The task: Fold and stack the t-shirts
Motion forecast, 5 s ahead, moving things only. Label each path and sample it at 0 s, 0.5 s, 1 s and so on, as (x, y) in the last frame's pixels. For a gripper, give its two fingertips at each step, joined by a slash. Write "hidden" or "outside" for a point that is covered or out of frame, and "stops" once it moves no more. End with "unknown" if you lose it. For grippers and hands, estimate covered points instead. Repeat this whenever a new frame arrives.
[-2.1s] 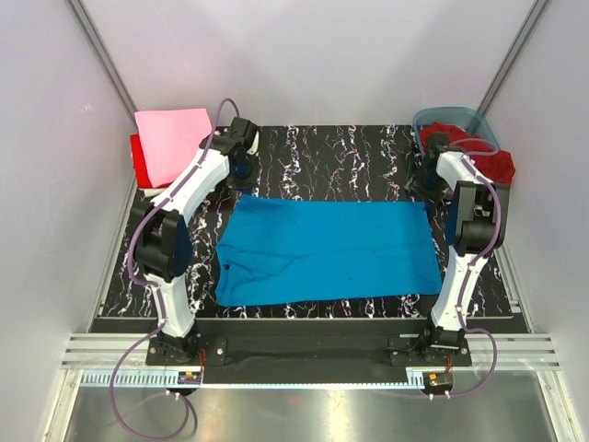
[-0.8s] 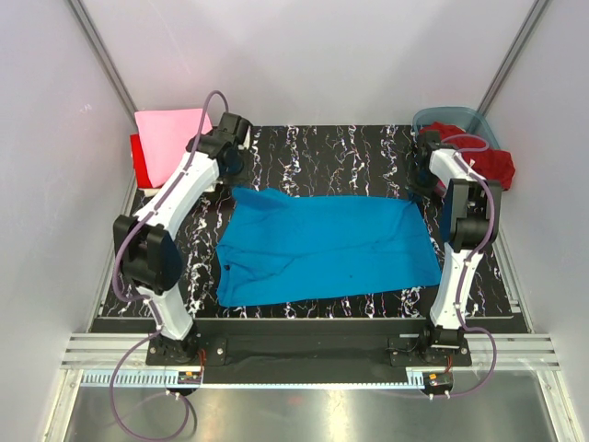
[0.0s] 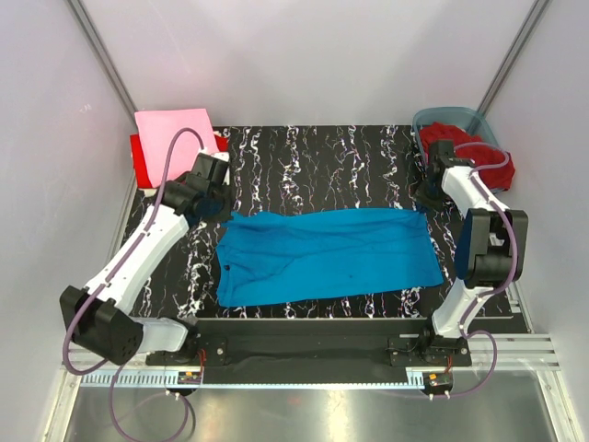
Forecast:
blue t-shirt: (328, 256) (329, 264) (329, 265) (329, 263) (322, 245) (322, 250) (322, 250) (323, 240) (325, 212) stops
robot's left gripper: (224, 216)/(224, 216) (218, 256)/(234, 256) (222, 261)/(239, 260) (243, 262)/(255, 262) (305, 182)/(317, 181) (287, 121)/(316, 120) (226, 210)/(258, 210) (198, 250)/(231, 249) (196, 248)/(228, 247) (200, 248)/(233, 246) (252, 266)/(279, 265)
robot's right gripper: (421, 211)/(421, 211) (418, 219)/(441, 236) (411, 214)/(429, 229) (392, 238)/(398, 242) (334, 286)/(343, 289) (326, 242)/(351, 247) (317, 194)/(337, 194) (309, 193)/(326, 192) (312, 153)/(333, 162) (314, 139)/(339, 149) (356, 243)/(379, 252)

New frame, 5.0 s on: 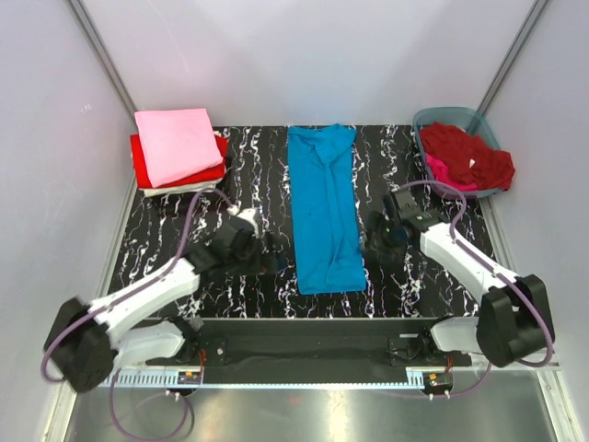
blue t-shirt: (325, 210) (325, 210) (325, 210) (325, 211) (324, 216) (322, 218) (320, 203) (319, 196) stops
robot's left gripper: (256, 267)/(282, 266) (289, 276)/(310, 275) (295, 283)/(314, 282) (294, 285)/(312, 283) (307, 290)/(307, 290) (302, 295)/(303, 295) (291, 245)/(293, 245) (290, 213)/(291, 213) (289, 207)/(291, 207) (276, 188)/(288, 186) (259, 206)/(276, 202)
robot's right gripper: (358, 250)/(380, 259) (355, 274)/(370, 280) (360, 278)/(360, 278) (361, 281)/(361, 281) (361, 283)/(361, 283) (362, 284)/(362, 284) (355, 237)/(355, 237) (355, 208)/(355, 208) (350, 205)/(350, 205) (342, 181)/(361, 190) (350, 209)/(369, 221)

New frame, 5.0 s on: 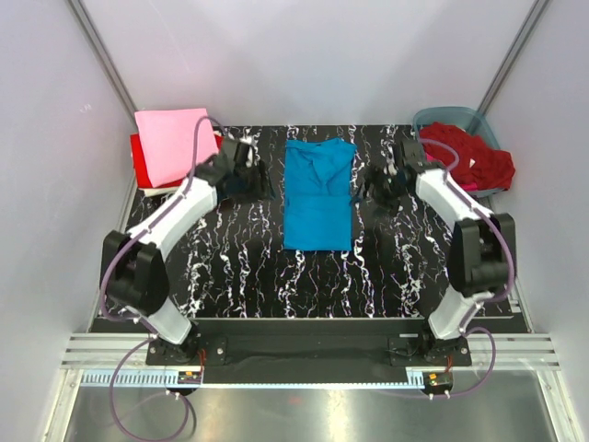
blue t-shirt: (318, 194) (318, 194) (318, 194) (318, 198) (318, 231) (320, 240) (320, 235) (320, 229) stops
robot's left gripper: (258, 201)/(274, 197) (272, 248)/(288, 243) (281, 249)/(293, 244) (291, 247)/(291, 247) (290, 275)/(290, 275) (284, 280)/(284, 280) (281, 245)/(281, 245) (288, 198)/(291, 198) (263, 202)/(290, 195) (244, 207)/(273, 202) (257, 220)/(282, 216)
robot's right gripper: (351, 205)/(370, 216) (345, 243)/(359, 255) (340, 240)/(351, 249) (345, 245)/(345, 245) (342, 277)/(342, 277) (354, 282)/(354, 282) (353, 252)/(353, 252) (355, 202)/(359, 205) (350, 192)/(374, 205) (352, 212)/(369, 225) (345, 209)/(358, 221)

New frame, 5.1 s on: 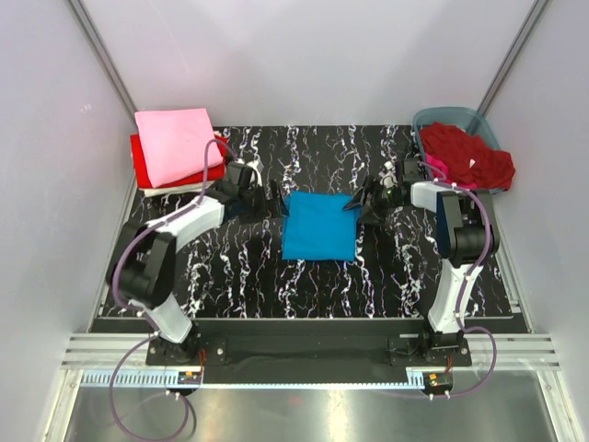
blue t-shirt: (319, 226) (319, 226) (321, 228) (297, 205) (270, 180) (252, 169) (232, 148) (216, 132) (202, 127) (189, 126) (186, 137)
robot's left gripper: (263, 219)/(288, 214) (284, 201)/(304, 197) (289, 208)/(299, 206) (292, 209)/(292, 209) (269, 155)/(269, 155) (248, 140)/(248, 140) (223, 120)/(223, 120) (199, 100)/(199, 100) (183, 92)/(183, 92) (165, 88)/(165, 88) (161, 107)/(163, 105)

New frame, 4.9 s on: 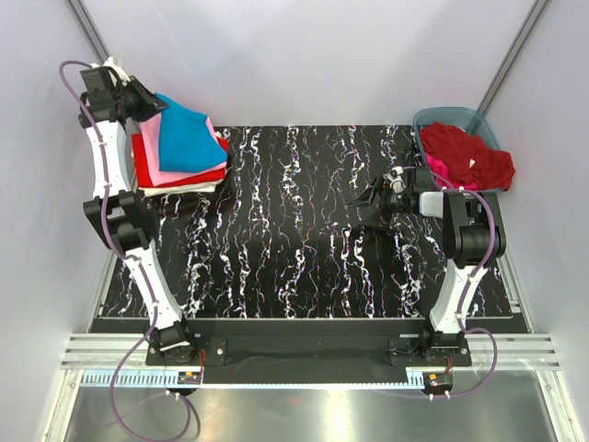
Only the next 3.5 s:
blue t-shirt: (187, 138) (182, 138) (178, 142) stops
robot's left gripper: (164, 105)/(166, 103) (139, 112)/(144, 109) (114, 130)/(139, 113) (131, 121)/(158, 104) (138, 170)/(166, 148) (182, 232)/(209, 220) (189, 207)/(200, 212) unknown

